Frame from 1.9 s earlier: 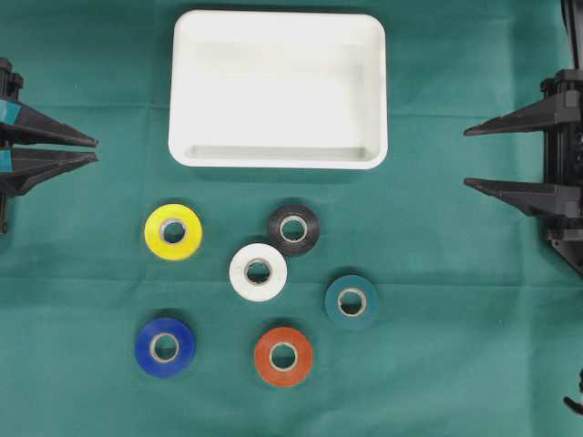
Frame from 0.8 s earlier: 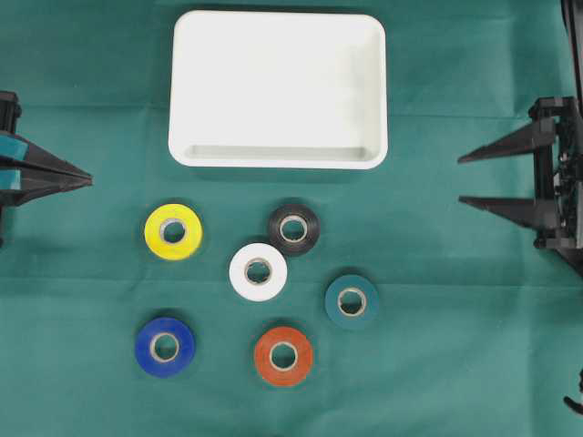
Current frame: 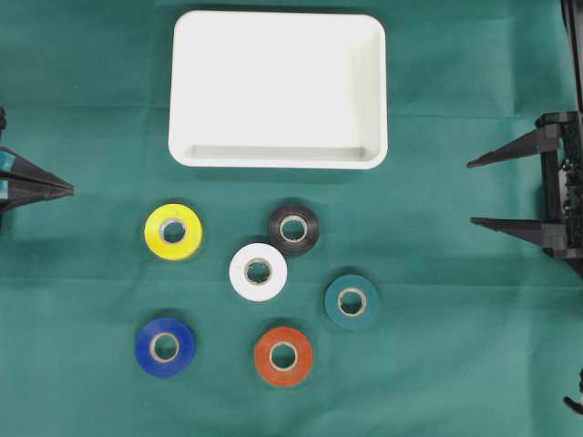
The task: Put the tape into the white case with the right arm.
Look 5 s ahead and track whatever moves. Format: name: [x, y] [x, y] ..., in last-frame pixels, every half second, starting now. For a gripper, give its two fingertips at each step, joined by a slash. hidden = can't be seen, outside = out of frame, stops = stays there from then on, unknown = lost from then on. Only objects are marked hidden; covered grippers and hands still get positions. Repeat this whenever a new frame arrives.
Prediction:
robot's right gripper: [481, 220]/[476, 165] [486, 232]/[478, 177] [498, 274]/[481, 221] [492, 271]/[477, 222] [480, 276]/[465, 227] [420, 312]/[401, 262] [322, 343]/[305, 294] [278, 354]/[263, 305] [281, 354]/[273, 306] [285, 353]/[276, 306] [279, 341]/[275, 317]

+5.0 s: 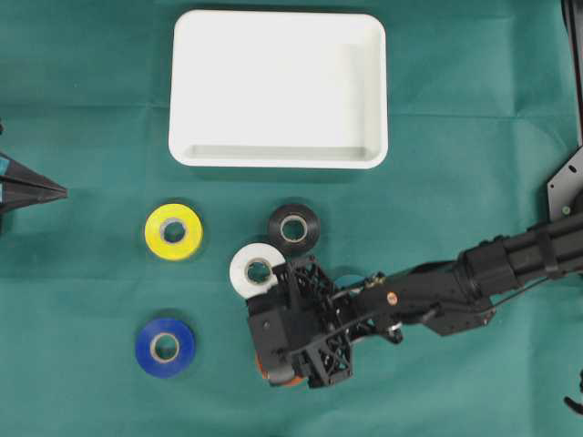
red tape roll: [283, 357] [282, 348] [275, 340] [271, 304] [264, 196] [273, 116] [310, 110] [325, 118] [332, 126] stops
robot's right gripper: [279, 340]/[275, 317] [279, 331]/[277, 324] [274, 329]/[273, 322] [269, 289]/[269, 282] [263, 173]/[264, 167] [277, 86]/[280, 80] [311, 88]/[314, 82] [334, 104]/[337, 99] [336, 114]/[345, 93] [359, 127]/[373, 94] [416, 143]/[428, 108]

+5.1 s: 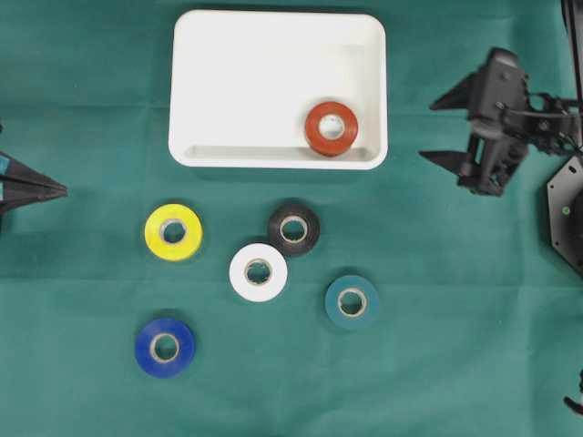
robot's right gripper: [426, 146]/[438, 112] [447, 164]/[457, 128] [457, 228]/[456, 191] [452, 238]/[450, 200] [381, 247]/[379, 209] [298, 258]/[297, 221] [248, 275]/[248, 237] [255, 270]/[254, 233] [259, 268]/[259, 231] [255, 257]/[255, 247] [253, 255]/[253, 247]

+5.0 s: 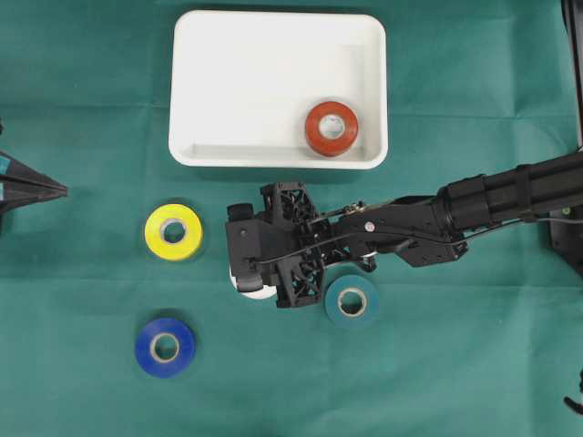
white tape roll: [258, 270] [248, 260] [245, 219] [246, 158] [248, 102] [256, 71] [278, 69] stops
robot's right gripper: [253, 255]/[253, 247] [243, 242]/[244, 235] [238, 202]/[239, 195] [239, 147]/[241, 141] [255, 77]/[258, 71] [260, 51]/[263, 46] [284, 51]/[287, 46] [280, 66]/[299, 32] [318, 74]/[337, 40] [391, 106]/[409, 71] [440, 130]/[456, 94]

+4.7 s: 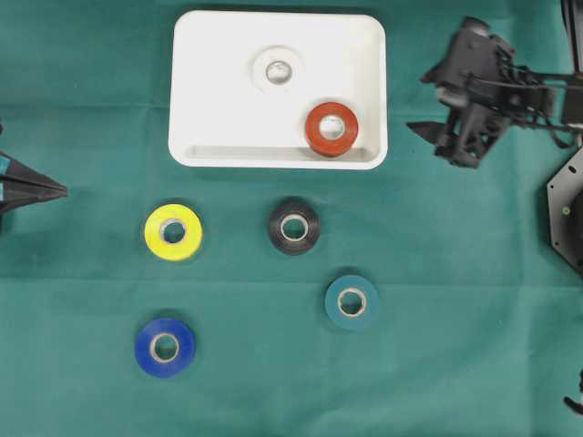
robot's right gripper: [412, 118]/[429, 82] [443, 133]/[459, 97] [440, 180]/[449, 142] [444, 221]/[445, 184] [439, 227]/[438, 190] [371, 230]/[372, 193] [284, 237]/[283, 199] [214, 251]/[213, 213] [175, 254]/[175, 216] [173, 254]/[174, 216] [182, 260]/[182, 224]

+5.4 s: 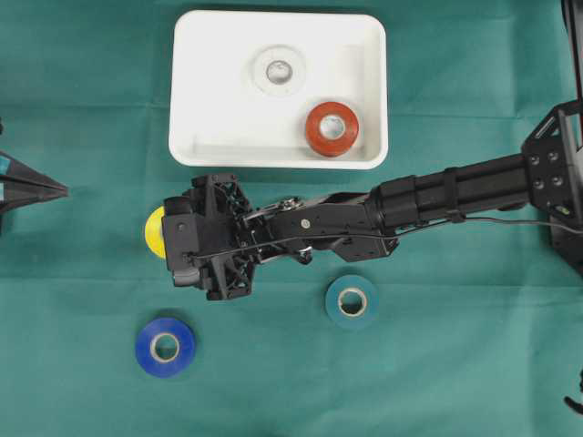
yellow tape roll: [173, 232] [174, 230] [170, 224] [164, 219] [159, 210] [152, 165] [166, 86] [183, 65] [212, 62] [218, 63] [225, 77]
robot's right gripper: [181, 259]/[181, 227] [180, 250]/[180, 241] [179, 249]/[179, 242] [169, 239]/[170, 232] [169, 238]/[170, 231] [157, 191]/[157, 184] [171, 100]/[173, 93] [183, 87]/[185, 80] [218, 81]/[220, 75] [219, 79]/[221, 72] [218, 101]/[232, 56]

